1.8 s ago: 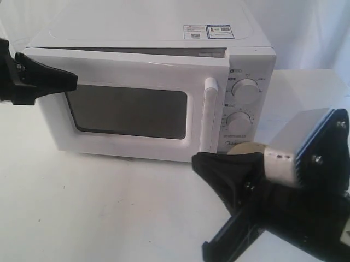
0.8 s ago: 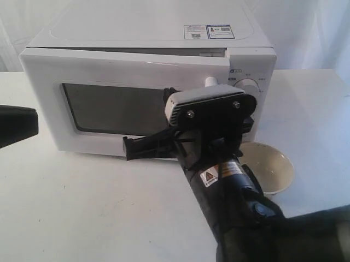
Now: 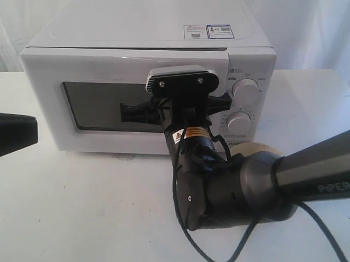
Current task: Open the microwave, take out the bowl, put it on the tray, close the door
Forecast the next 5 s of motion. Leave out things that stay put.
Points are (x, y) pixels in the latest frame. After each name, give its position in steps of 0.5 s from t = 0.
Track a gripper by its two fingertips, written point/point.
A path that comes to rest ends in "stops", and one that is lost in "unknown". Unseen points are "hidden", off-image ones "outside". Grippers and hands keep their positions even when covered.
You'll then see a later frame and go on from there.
robot's right gripper: (169, 75)/(169, 75) (170, 70)/(170, 70) (163, 82)/(163, 82) (166, 93)/(166, 93) stops

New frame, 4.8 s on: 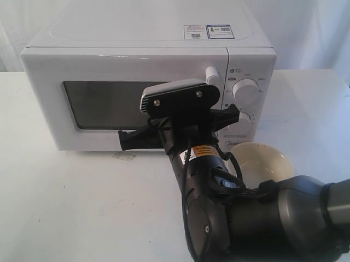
robot's right gripper: (166, 94)/(166, 94) (166, 94)/(166, 94) (169, 68)/(170, 68) (293, 97)/(293, 97) outside outside outside outside outside outside outside

